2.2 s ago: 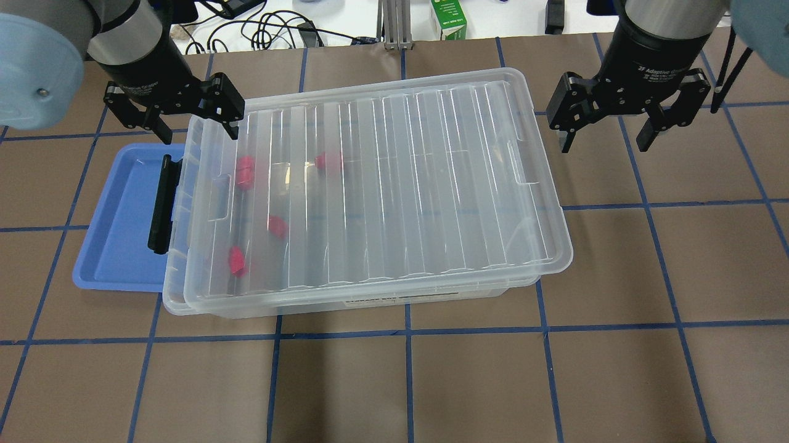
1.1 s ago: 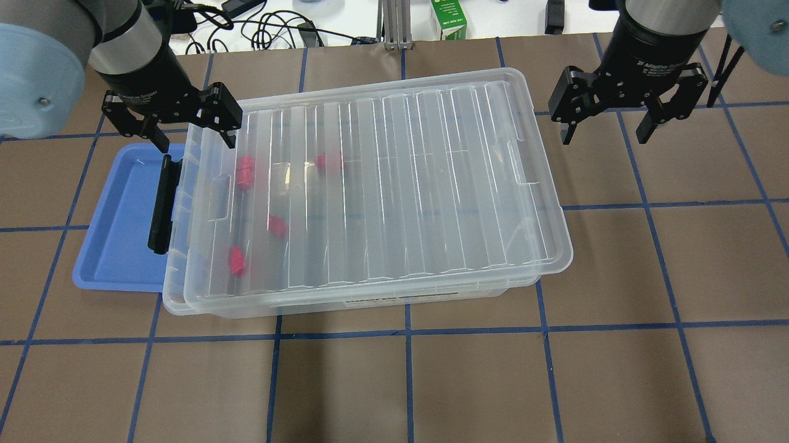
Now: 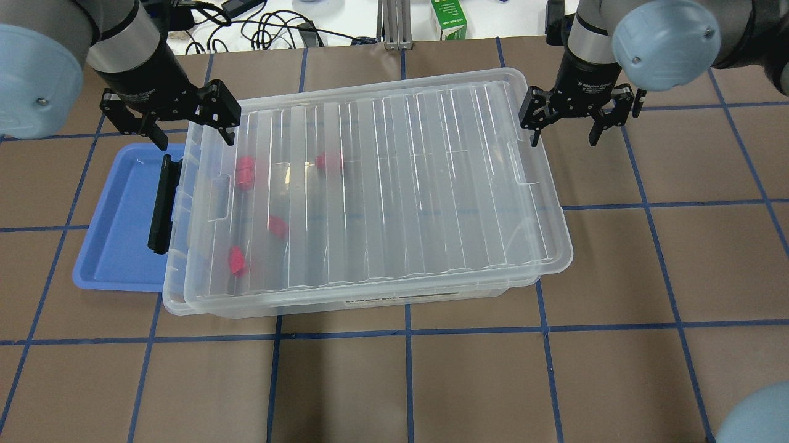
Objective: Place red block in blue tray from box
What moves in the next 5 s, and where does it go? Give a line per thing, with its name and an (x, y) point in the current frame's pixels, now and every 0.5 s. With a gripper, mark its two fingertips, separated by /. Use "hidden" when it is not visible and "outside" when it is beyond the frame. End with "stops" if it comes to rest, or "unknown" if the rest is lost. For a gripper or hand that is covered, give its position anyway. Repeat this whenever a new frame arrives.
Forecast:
clear plastic box lid: (371, 185) (372, 185) (381, 184) (407, 182) (434, 179) (452, 177) (467, 176) (481, 176) (494, 176) stops
robot's left gripper: (169, 145)/(230, 140) (168, 144)/(228, 138) (167, 144)/(228, 138) (167, 144)/(228, 138) (167, 144)/(228, 138) (168, 145)/(229, 139) (159, 145)/(219, 139) (151, 170)/(207, 153) (185, 189)/(230, 159) (224, 220)/(263, 189) (242, 235)/(280, 206)
robot's right gripper: (536, 143)/(589, 143) (532, 149)/(584, 148) (540, 148)/(592, 145) (568, 144)/(620, 142) (590, 139)/(643, 139) (612, 138)/(664, 138) (625, 137)/(678, 136) (642, 137)/(694, 136) (654, 139)/(707, 136) (656, 134)/(710, 131) (664, 127)/(723, 123)

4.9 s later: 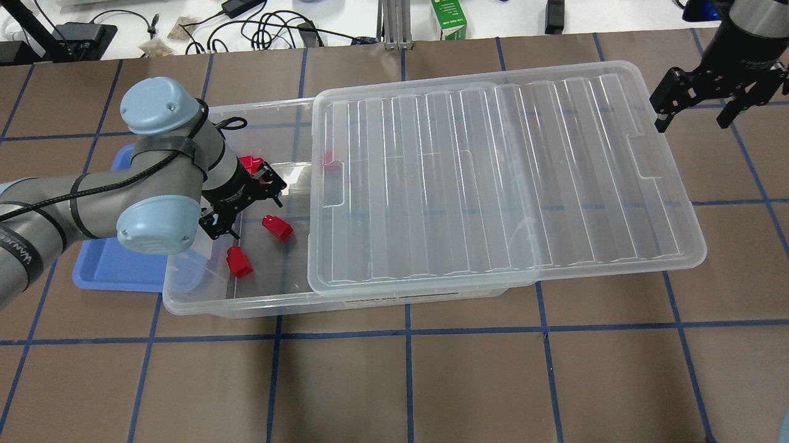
red block: (277, 226) (277, 226) (277, 226) (278, 227) (279, 226) (276, 215) (259, 185) (165, 156) (113, 166) (129, 188) (151, 204)
robot's left gripper: (238, 233)/(277, 204) (250, 233)/(288, 206) (257, 240)/(294, 214) (262, 241)/(296, 217) (273, 232)/(291, 219) (269, 212)/(283, 202) (244, 182)/(260, 171) (158, 152)/(176, 142) (106, 168)/(124, 162) (126, 191)/(142, 187) (119, 193)/(151, 188)
robot's right gripper: (660, 128)/(717, 124) (682, 123)/(748, 118) (690, 128)/(759, 123) (684, 133)/(752, 129) (686, 137)/(755, 132) (688, 137)/(757, 132) (690, 137)/(759, 132) (695, 137)/(761, 132) (714, 144)/(772, 140) (694, 166)/(747, 161) (677, 168)/(727, 165)

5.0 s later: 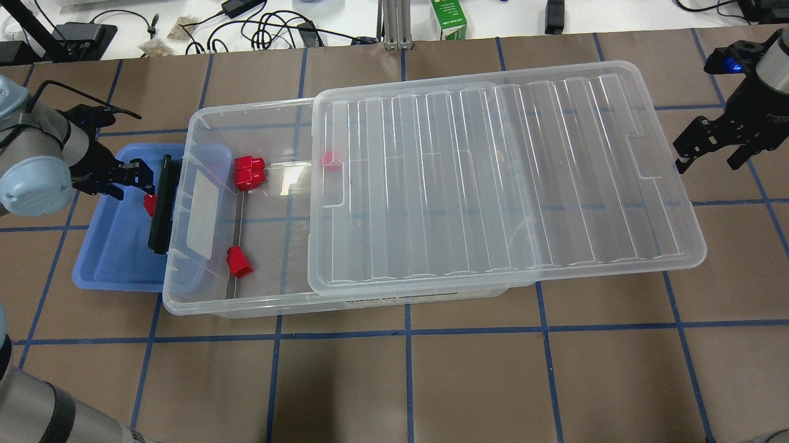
clear plastic box lid: (496, 176) (479, 178) (453, 179) (417, 181) (391, 183) (379, 185) (373, 185) stops
robot's left gripper: (117, 192)/(150, 186) (74, 147)/(123, 137) (120, 115)/(178, 105) (161, 135)/(222, 123) (158, 138)/(220, 123) (160, 131)/(224, 133) (154, 129)/(219, 130) (151, 134)/(217, 129) (152, 138)/(217, 132) (148, 134)/(214, 127) (148, 132)/(214, 125)
robot's right gripper: (676, 168)/(726, 165) (663, 171)/(713, 169) (627, 171)/(678, 171) (592, 172)/(644, 172) (569, 175)/(621, 176) (557, 176)/(610, 177) (552, 176)/(605, 179) (558, 161)/(612, 163) (577, 154)/(641, 156) (556, 167)/(622, 166) (553, 172)/(618, 170)

